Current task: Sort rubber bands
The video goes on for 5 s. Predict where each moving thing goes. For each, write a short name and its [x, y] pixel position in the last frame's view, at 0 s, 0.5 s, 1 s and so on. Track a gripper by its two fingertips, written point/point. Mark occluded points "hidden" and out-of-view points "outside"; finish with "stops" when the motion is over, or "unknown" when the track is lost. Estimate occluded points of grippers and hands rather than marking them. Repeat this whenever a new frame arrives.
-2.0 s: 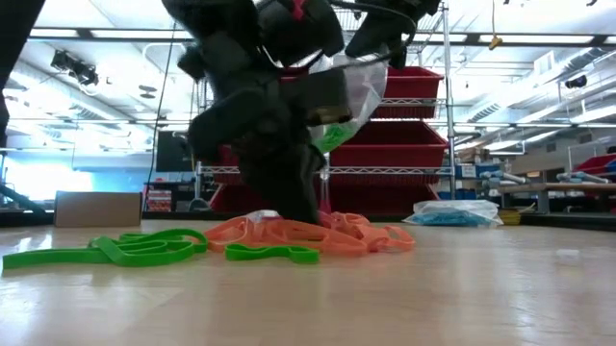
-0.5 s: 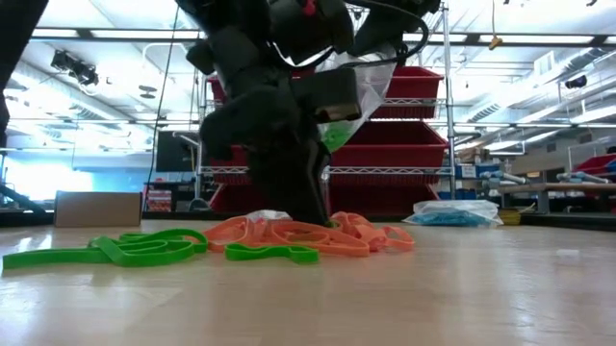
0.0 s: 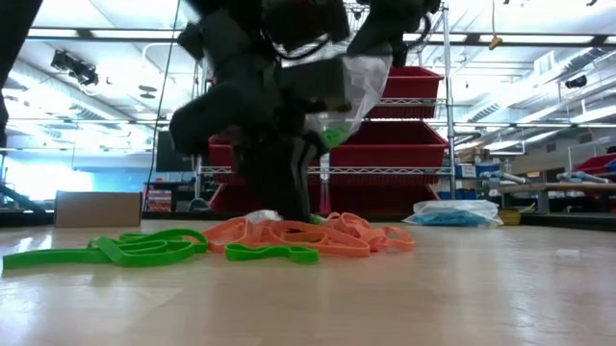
clear zip bag: [339, 95] [316, 88] [326, 94] [345, 102] [340, 99] [328, 97] [331, 111] [325, 107] [332, 111] [330, 109] [325, 105]
green rubber band: [316, 220] [302, 126] [260, 164] [210, 218] [215, 188] [244, 99] hidden [335, 17] [322, 50] [313, 59] [310, 80]
orange rubber band: [325, 224] [292, 171] [249, 187] [230, 230] stops
robot's left gripper: [306, 233]/[306, 233] [299, 133]/[299, 133] [259, 170]/[259, 170] [229, 230]/[225, 231] [211, 228]/[211, 228] [244, 99]/[244, 99] outside [337, 9]/[337, 9] [324, 53]/[325, 53] [317, 53]/[319, 57] [309, 21]/[306, 22]
robot's right gripper: [350, 54]/[350, 54] [350, 54]/[350, 54] [350, 54]/[350, 54] [350, 53]/[350, 53] [351, 54]/[351, 54] [349, 57]/[349, 57] [354, 66]/[354, 66] [352, 71]/[352, 71] [348, 66]/[348, 66] [350, 67]/[350, 67] [346, 62]/[346, 62]

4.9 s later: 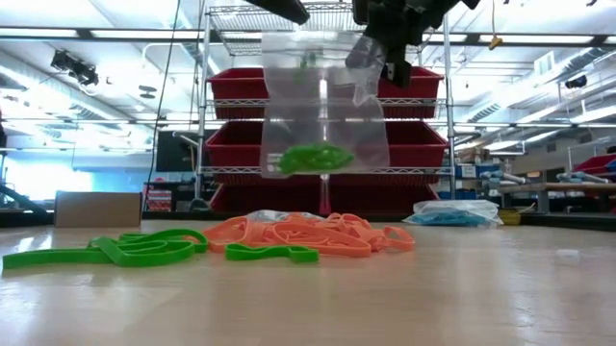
green rubber band: [308, 61] [317, 156] [301, 147] [308, 149] [309, 149] [311, 150] [316, 151] [316, 151] [312, 148] stops
green rubber band: [162, 239] [162, 239] [162, 239] [162, 239] [162, 239] [156, 239] [152, 239] [152, 239] [142, 229] [161, 201] [199, 113]
green rubber band: [141, 245] [141, 245] [141, 245] [141, 245] [154, 246] [138, 194] [127, 234] [121, 235] [119, 232] [115, 237] [115, 237]
green rubber band: [145, 253] [145, 253] [145, 253] [145, 253] [166, 250] [154, 200] [117, 239] stops
green rubber band: [77, 257] [77, 257] [77, 257] [77, 257] [127, 254] [121, 217] [84, 243] stops
orange rubber band: [229, 234] [229, 234] [229, 234] [229, 234] [229, 234] [220, 236] [214, 237] stops
robot's left gripper: [307, 20]/[305, 22] [282, 44]/[276, 46] [200, 79]/[188, 79] [159, 198]/[141, 189] [205, 263]/[198, 268] [182, 183]/[181, 183] [145, 178]/[128, 174] [137, 222]/[125, 227] [137, 248]/[127, 251] [126, 266]/[126, 266] [196, 130]/[196, 130]

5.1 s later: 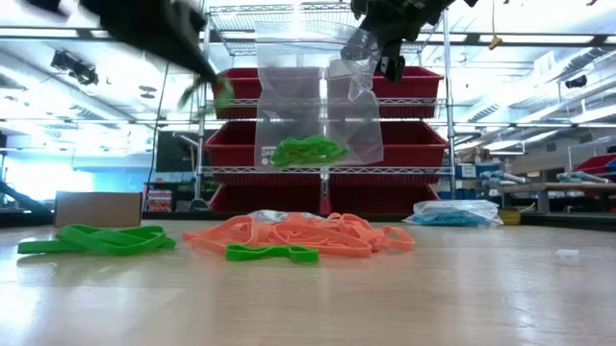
green rubber band: [206, 95] hidden [321, 19] [313, 36] [302, 95] [305, 120] [302, 115] stops
green rubber band: [115, 237] [115, 237] [115, 237] [115, 237] [115, 237] [115, 237] [115, 237] [115, 237] [123, 238] [169, 184] [227, 118]
green rubber band: [114, 242] [114, 242] [114, 242] [114, 242] [114, 242] [114, 242] [114, 242] [114, 242] [114, 241] [123, 234] [125, 235]
robot's left gripper: [214, 81]/[214, 81] outside outside [313, 15]/[313, 15] [317, 2]/[319, 6] outside [165, 144]/[140, 134] [154, 206]/[137, 207] [159, 260]/[153, 263] [175, 218]/[175, 218] [256, 22]/[256, 22]

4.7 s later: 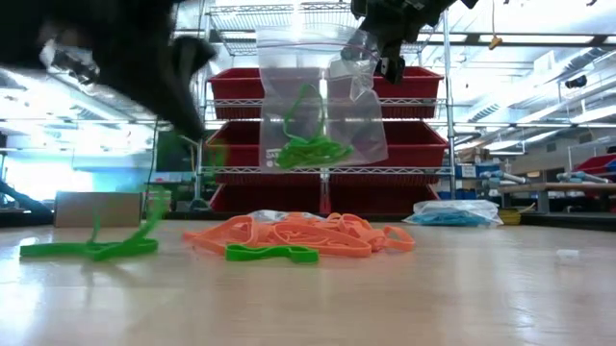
green rubber band: [191, 157] [251, 93] [310, 29] [324, 49] [326, 89] [328, 129] [329, 138] stops
green rubber band: [127, 231] [124, 238] [120, 246] [119, 247] [119, 247] [119, 247] [130, 245] [143, 243] [155, 242] [159, 244] [164, 244]
robot's left gripper: [201, 143]/[201, 143] outside outside [331, 20]/[332, 21] outside [158, 142]/[131, 139] [123, 241]/[104, 247] [146, 272]/[143, 274] [161, 223]/[160, 223] [168, 219]/[159, 224] [193, 259]/[184, 267]

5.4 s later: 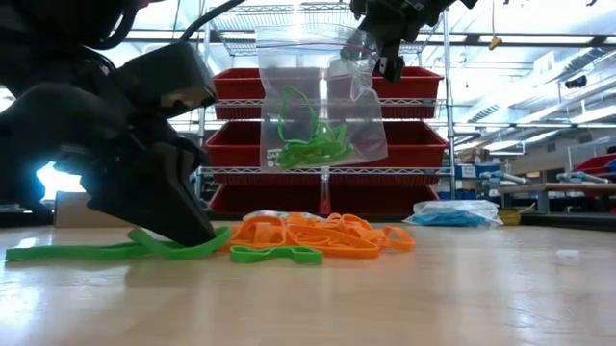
green rubber band: [179, 243] [212, 142] [198, 63] [212, 123] [220, 130] [231, 124] hidden [318, 30] [319, 29] [325, 77] [330, 127]
orange rubber band: [254, 234] [274, 133] [241, 108] [260, 136] [240, 180] [234, 223] [241, 230] stops
robot's left gripper: [198, 279]/[198, 279] [228, 122]/[228, 122] [222, 65]/[222, 65] [226, 107]/[225, 107] [229, 118]/[228, 117] [241, 120]/[240, 120] outside [321, 6]/[321, 6] [333, 20]/[333, 20] [321, 19]/[324, 25] outside

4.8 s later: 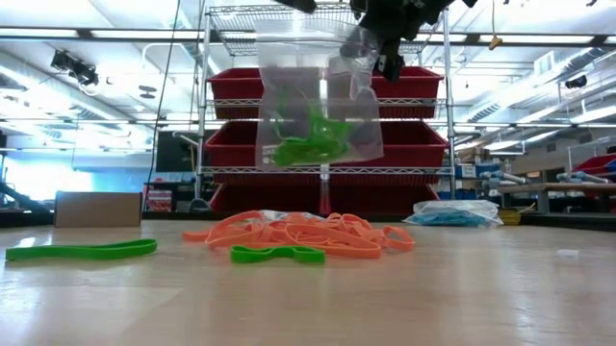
green rubber band: [81, 251] [81, 251] [81, 251] [81, 251] [77, 250] [195, 96] [267, 4] [317, 32] [318, 106] [326, 117] [323, 116]
robot's left gripper: [309, 1]/[315, 9] [214, 3]/outside [120, 167]/[83, 159] [100, 264]/[61, 280] [84, 283]/[83, 284] [199, 94]/[199, 94] outside [327, 27]/[327, 27] [326, 28]/[323, 29] outside [204, 32]/outside

